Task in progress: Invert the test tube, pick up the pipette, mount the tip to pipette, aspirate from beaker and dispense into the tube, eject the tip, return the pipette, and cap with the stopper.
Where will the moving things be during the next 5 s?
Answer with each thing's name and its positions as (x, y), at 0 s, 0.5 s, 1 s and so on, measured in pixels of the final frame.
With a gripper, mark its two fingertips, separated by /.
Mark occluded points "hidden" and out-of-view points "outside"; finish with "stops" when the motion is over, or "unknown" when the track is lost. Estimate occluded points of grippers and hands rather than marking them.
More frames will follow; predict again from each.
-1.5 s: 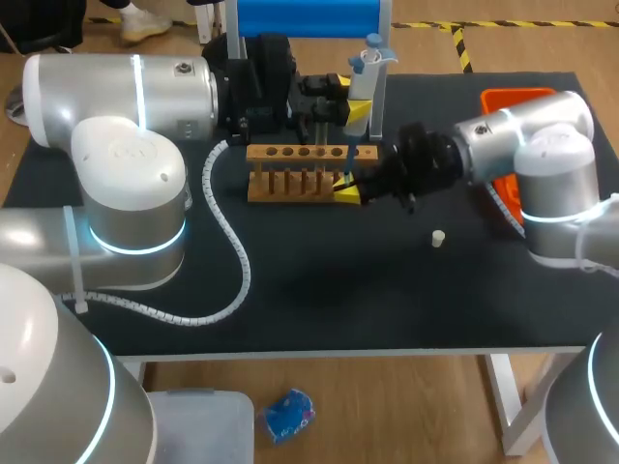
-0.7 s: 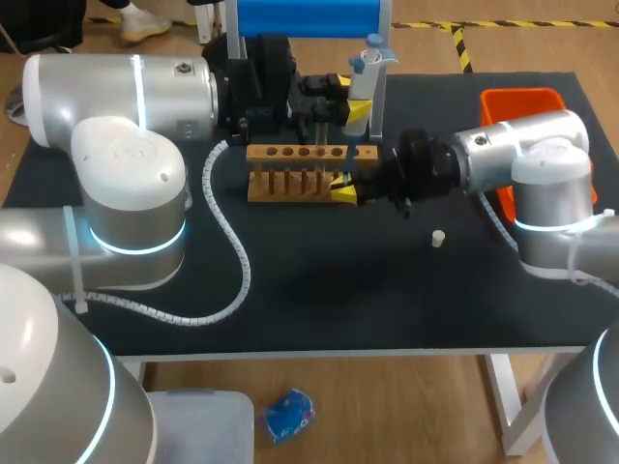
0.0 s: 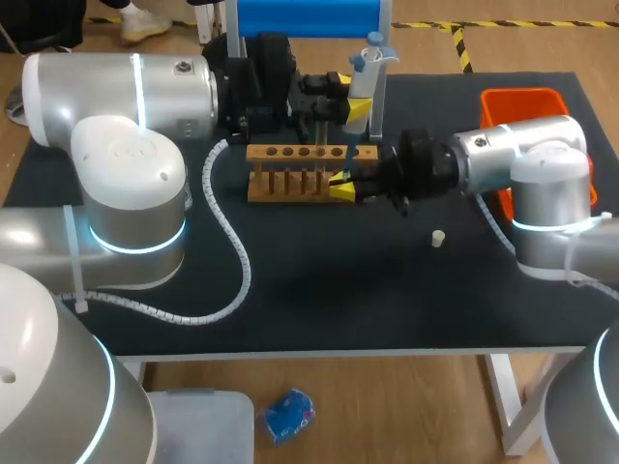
white and blue pipette: (364, 87) (364, 86) (364, 85) (364, 83) (363, 85) (362, 88) (348, 83) (291, 71) (272, 71) (253, 70) (232, 72)
blue pipette tip: (347, 169) (347, 168) (347, 167) (347, 165) (347, 165) (346, 168) (334, 164) (282, 157) (266, 158) (250, 160) (233, 160)
robot's left gripper: (366, 89)/(371, 101) (366, 89)/(371, 101) (366, 88)/(371, 99) (366, 86)/(371, 98) (366, 86)/(371, 98) (366, 90)/(370, 102) (356, 79)/(362, 91) (290, 76)/(300, 87) (291, 77)/(302, 87) (266, 70)/(278, 79) (221, 78)/(232, 87)
robot's right gripper: (326, 190)/(325, 188) (327, 190)/(326, 187) (327, 187)/(326, 184) (327, 183)/(326, 180) (326, 181)/(325, 179) (335, 204)/(326, 178) (355, 216)/(340, 185) (356, 215)/(341, 185) (356, 215)/(341, 185) (330, 219)/(321, 184) (296, 238)/(292, 197)

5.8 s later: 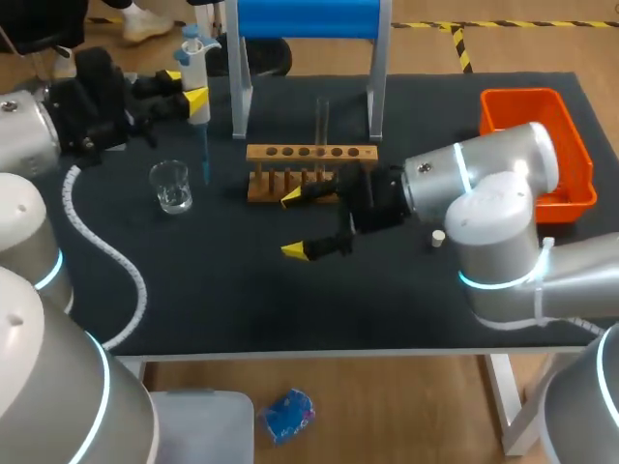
white and blue pipette: (196, 77) (173, 79) (163, 78) (158, 74) (154, 76) (152, 79) (154, 88) (154, 91) (154, 92) (152, 97) (156, 107)
blue pipette tip: (205, 160) (188, 157) (180, 154) (175, 153) (168, 153) (167, 154) (167, 160) (167, 163) (167, 164) (167, 167) (170, 174)
robot's left gripper: (197, 79)/(205, 89) (170, 83)/(176, 93) (167, 78)/(172, 88) (163, 76)/(169, 86) (157, 78)/(162, 88) (154, 80)/(160, 90) (155, 89)/(161, 99) (156, 92)/(162, 102) (156, 93)/(162, 103) (154, 98)/(160, 108) (158, 109)/(164, 118)
robot's right gripper: (281, 250)/(280, 208) (258, 265)/(262, 223) (240, 271)/(250, 229) (235, 270)/(249, 231) (230, 269)/(245, 231) stops

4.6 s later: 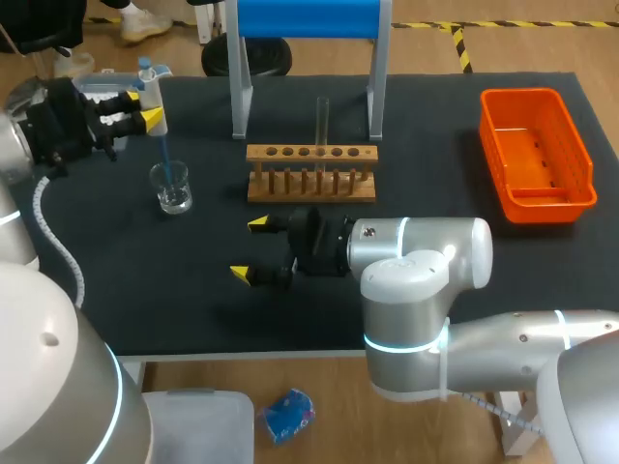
white and blue pipette: (152, 98) (157, 109) (158, 114) stops
blue pipette tip: (167, 167) (170, 176) (172, 179) stops
robot's left gripper: (155, 99)/(161, 109) (158, 110)/(165, 119) (162, 117)/(168, 126) stops
robot's right gripper: (229, 269)/(245, 231) (229, 269)/(245, 231) (229, 269)/(245, 231) (229, 269)/(245, 231) (228, 269)/(243, 230) (244, 246)/(256, 205) (255, 203)/(262, 159) (248, 157)/(246, 115) (251, 151)/(238, 113) (248, 137)/(236, 101) (213, 116)/(199, 80)

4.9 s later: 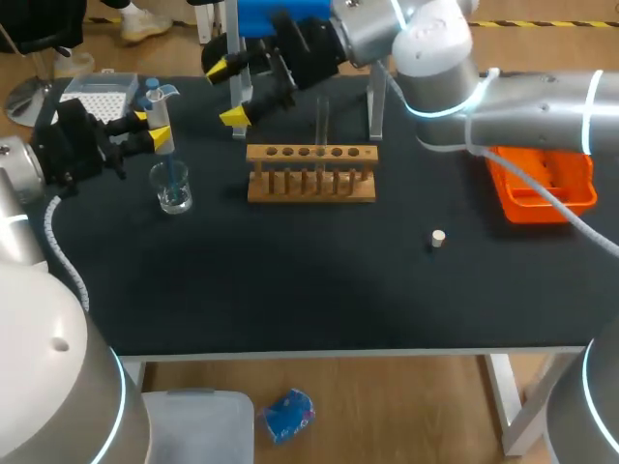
robot's right gripper: (220, 121)/(207, 85) (184, 89)/(176, 70) (157, 76)/(157, 76) (144, 78)/(144, 78) (145, 80)/(145, 80) (145, 81)/(145, 81) (145, 85)/(145, 85) (147, 91)/(147, 91) (147, 93)/(147, 93) (145, 88)/(144, 88) (142, 81)/(142, 81)

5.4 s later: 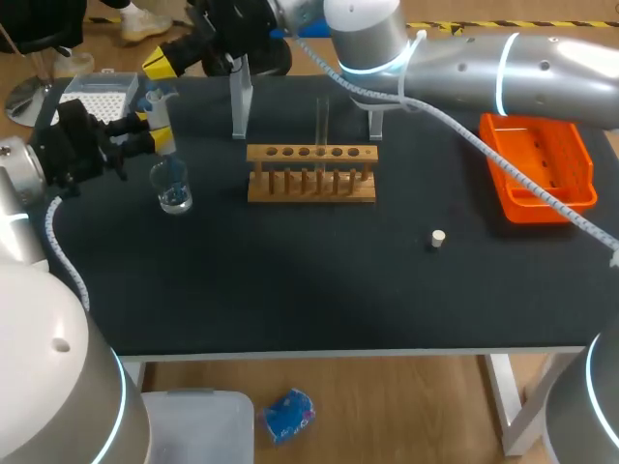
white and blue pipette: (161, 118) (161, 118) (161, 118) (161, 118) (161, 118) (161, 118) (161, 118) (161, 118) (161, 118) (157, 111) (154, 98)
blue pipette tip: (176, 183) (176, 183) (176, 183) (176, 183) (176, 183) (176, 183) (176, 183) (176, 183) (176, 183) (172, 177) (167, 168)
robot's left gripper: (162, 118)/(169, 128) (162, 118)/(169, 127) (162, 118)/(169, 127) (162, 118)/(169, 127) (162, 118)/(169, 127) (162, 118)/(169, 127) (162, 118)/(169, 127) (162, 118)/(169, 127) (162, 118)/(169, 127) (161, 115)/(168, 124) (155, 97)/(161, 106)
robot's right gripper: (143, 75)/(143, 75) (192, 88)/(180, 64) (230, 103)/(215, 64) (254, 97)/(246, 59) (321, 97)/(317, 60) (347, 111)/(341, 76) (345, 127)/(340, 94) (339, 138)/(334, 106) stops

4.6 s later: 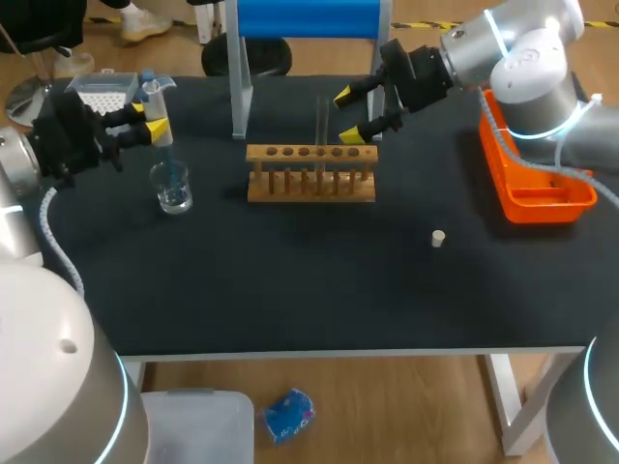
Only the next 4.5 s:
white and blue pipette: (157, 109) (153, 96) (153, 89) (167, 31) (217, 2) hidden (337, 0) stops
blue pipette tip: (171, 176) (166, 166) (167, 161) (180, 116) (224, 74) (288, 53) (322, 61) (328, 68) stops
robot's left gripper: (159, 110)/(166, 119) (155, 97)/(161, 106) (155, 90)/(162, 99) (158, 29)/(165, 40) outside outside outside outside outside outside

